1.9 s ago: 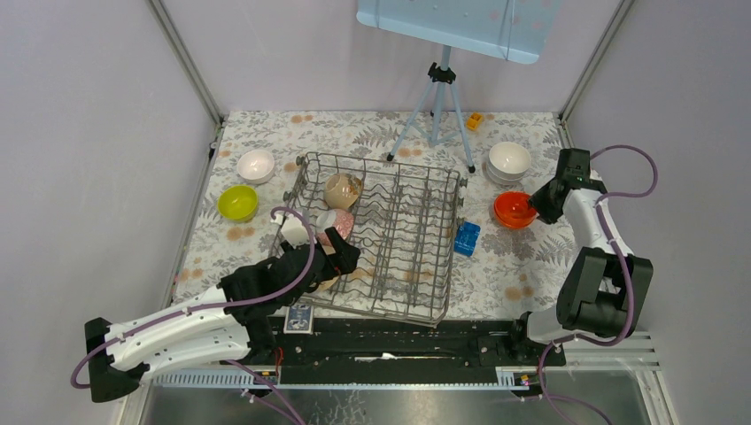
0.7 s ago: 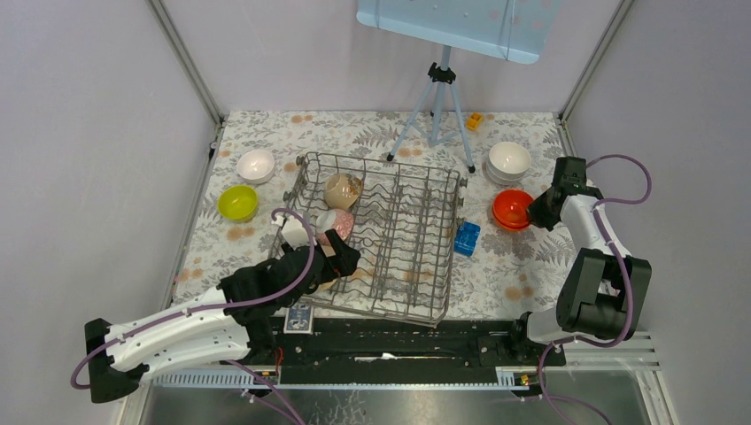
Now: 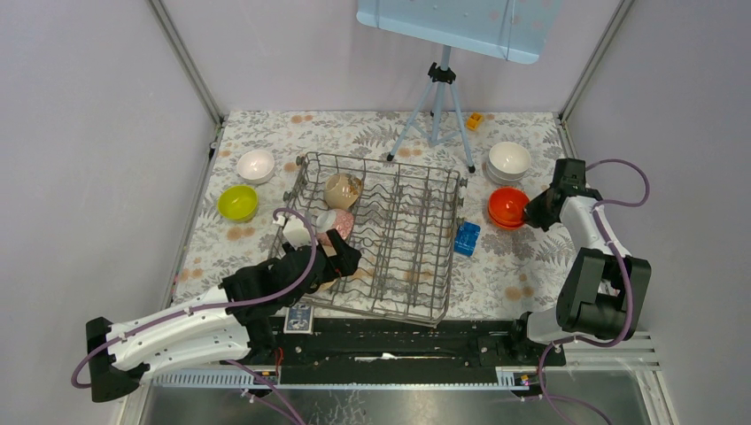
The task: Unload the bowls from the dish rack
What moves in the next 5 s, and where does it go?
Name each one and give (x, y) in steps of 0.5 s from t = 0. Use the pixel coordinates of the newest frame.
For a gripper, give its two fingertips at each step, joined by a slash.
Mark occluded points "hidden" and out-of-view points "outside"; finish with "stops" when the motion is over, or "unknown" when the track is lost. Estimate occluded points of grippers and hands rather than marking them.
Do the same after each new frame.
robot's left gripper: (329, 259)/(359, 252) (329, 259)/(359, 252) (328, 261)/(359, 254) (322, 253)/(354, 248) (309, 243)/(344, 241) (305, 238)/(342, 240) (303, 220)/(334, 212) (301, 217)/(327, 204) (296, 222)/(322, 206) (299, 225)/(325, 211) (288, 238)/(314, 222)
robot's right gripper: (524, 219)/(525, 220) (524, 223)/(524, 224) (518, 213)/(533, 231) (498, 175)/(522, 189) (426, 192)/(452, 190) (406, 215)/(430, 211) (395, 210)/(419, 207) (393, 200)/(419, 199) (390, 206)/(415, 204) (384, 219)/(406, 218) (372, 240)/(391, 241)

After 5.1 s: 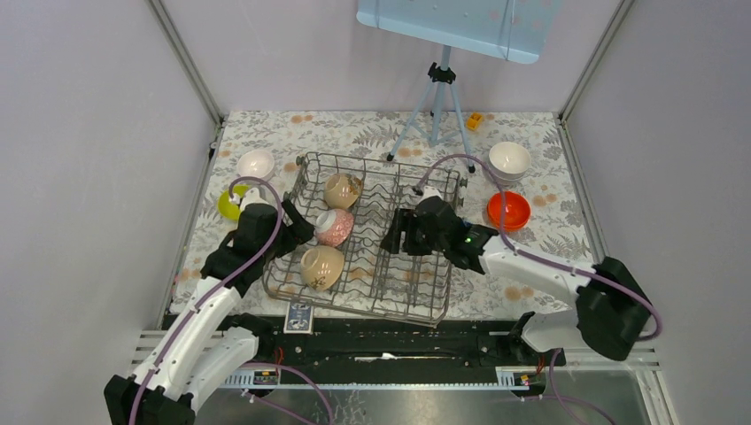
robot's left gripper: (285, 242)/(311, 226) (283, 251)/(310, 235) (286, 253)/(312, 237) (286, 251)/(311, 234) (292, 244)/(319, 230) (303, 252)/(327, 238) (307, 253)/(330, 241) (314, 264)/(341, 254) (302, 267)/(328, 253) (299, 272)/(323, 257) (299, 272)/(323, 257)
robot's right gripper: (382, 244)/(402, 244) (444, 248)/(467, 251) (449, 249)/(456, 251) (449, 236)/(462, 241) (433, 220)/(455, 222) (374, 242)/(396, 239) (358, 244)/(377, 243) (351, 265)/(368, 264) (344, 265)/(357, 269) (342, 267)/(353, 272) (338, 269)/(346, 273)

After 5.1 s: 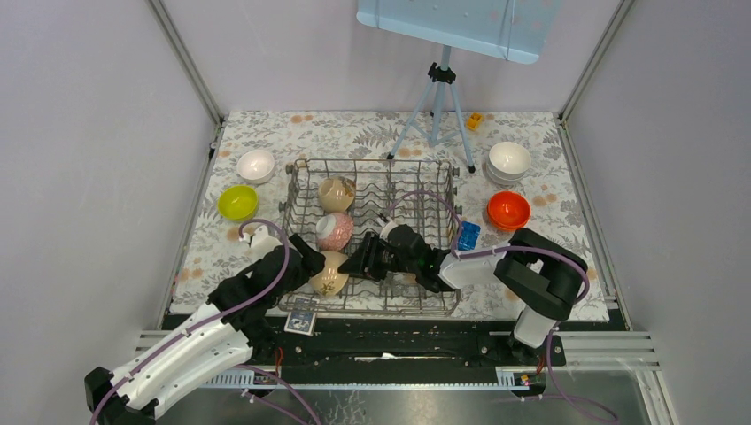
beige bowl with cream interior: (327, 272) (326, 272) (324, 271) (320, 271) (315, 271) (314, 273) (312, 276) (313, 271) (348, 256) (379, 247) (390, 274)
robot's left gripper: (300, 272)/(322, 256) (298, 271)/(319, 255) (297, 269)/(316, 254) (294, 270)/(313, 254) (288, 269)/(307, 253) (282, 270)/(301, 253) (261, 253)/(283, 231) (250, 244)/(276, 222) (256, 209)/(287, 195) (315, 170)/(350, 178) (349, 192)/(379, 212)
robot's right gripper: (338, 269)/(345, 272) (335, 268)/(342, 272) (333, 268)/(338, 271) (328, 266)/(331, 269) (317, 264)/(319, 266) (311, 264)/(312, 265) (310, 269)/(311, 270) (308, 267)/(309, 268) (340, 236)/(341, 235) (392, 271)/(393, 269) (403, 306)/(403, 304)

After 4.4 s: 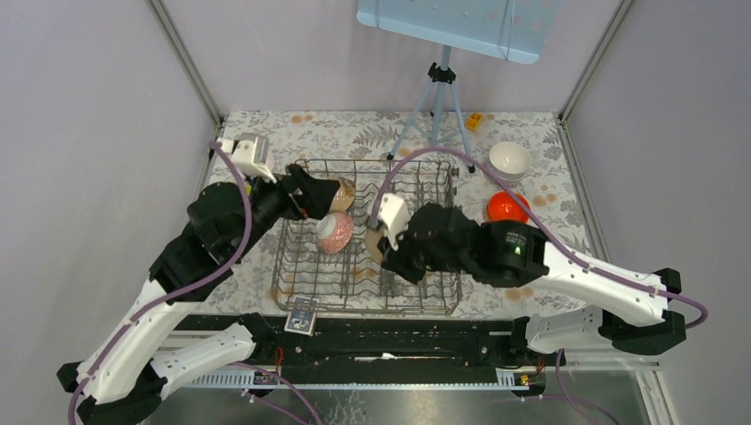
beige bowl with cream interior: (378, 243) (389, 271) (391, 292) (385, 297) (383, 298) (382, 298) (382, 296) (372, 268) (349, 234) (337, 227) (340, 232)
robot's left gripper: (305, 177)/(339, 181) (348, 186)/(378, 205) (366, 219)/(394, 249) (366, 245)/(386, 274) (365, 271)/(374, 285) (372, 280)/(372, 281) (371, 277)/(371, 278) (360, 258)/(361, 258) (328, 229)/(329, 229) (317, 234)/(317, 234) (323, 239)/(324, 239)
robot's right gripper: (383, 262)/(384, 260) (404, 301)/(404, 298) (398, 316)/(398, 314) (395, 319)/(394, 317) (395, 318)/(394, 316) (391, 321)/(391, 319) (392, 322)/(386, 306) (372, 335)/(368, 292) (332, 276)/(356, 246) (386, 198)/(407, 194) (360, 212)/(376, 208)

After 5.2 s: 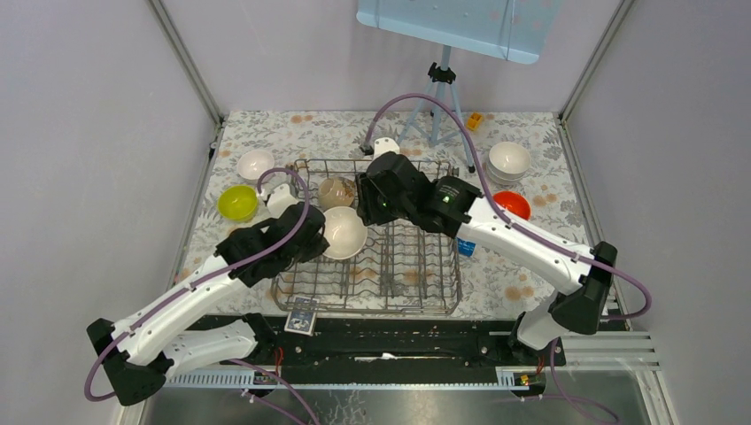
beige bowl with cream interior: (341, 232) (344, 230) (347, 230) (370, 234) (470, 191) (527, 222) (519, 250) (514, 259) stops
robot's left gripper: (323, 240)/(324, 240) (325, 238)/(326, 237) (328, 238)/(328, 237) (320, 234)/(346, 219) (311, 224)/(341, 210) (315, 238)/(345, 225) (318, 250)/(348, 237) (318, 251)/(347, 237) (317, 251)/(346, 236) (315, 252)/(344, 238) (306, 239)/(339, 230)
robot's right gripper: (359, 211)/(371, 207) (363, 218)/(372, 214) (367, 220)/(369, 219) (385, 228)/(385, 228) (497, 189)/(497, 189) (551, 236)/(551, 236) (536, 268)/(536, 268) (530, 278)/(530, 278) (529, 277)/(530, 278) (524, 256)/(536, 274) (508, 185)/(524, 198)

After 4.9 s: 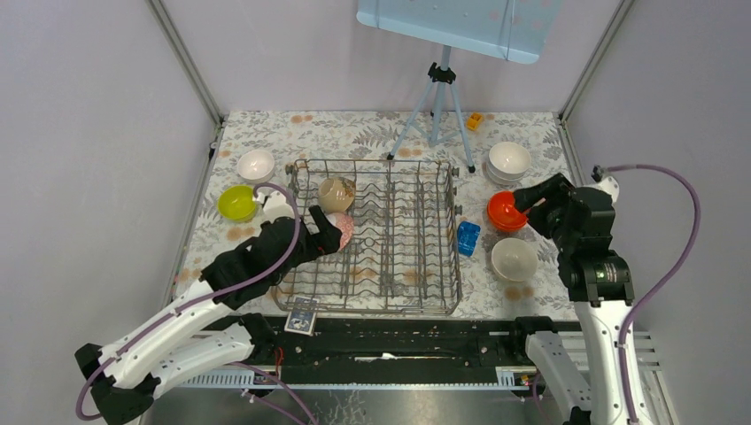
robot's left gripper: (307, 240)/(339, 231) (309, 234)/(342, 230) (306, 236)/(339, 230) (297, 234)/(321, 221) (296, 240)/(314, 227) (297, 244)/(314, 232) (297, 244)/(314, 232) (298, 244)/(314, 232) (297, 245)/(313, 234) (286, 243)/(309, 225) (261, 226)/(287, 202)
robot's right gripper: (515, 191)/(531, 205) (407, 192)/(429, 190) (374, 217)/(393, 216) (354, 222)/(369, 229) (346, 221)/(358, 229) (342, 223)/(351, 230) (337, 225)/(344, 230) (333, 223)/(337, 227) (325, 221)/(326, 222) (322, 223)/(322, 223) (323, 216)/(323, 216)

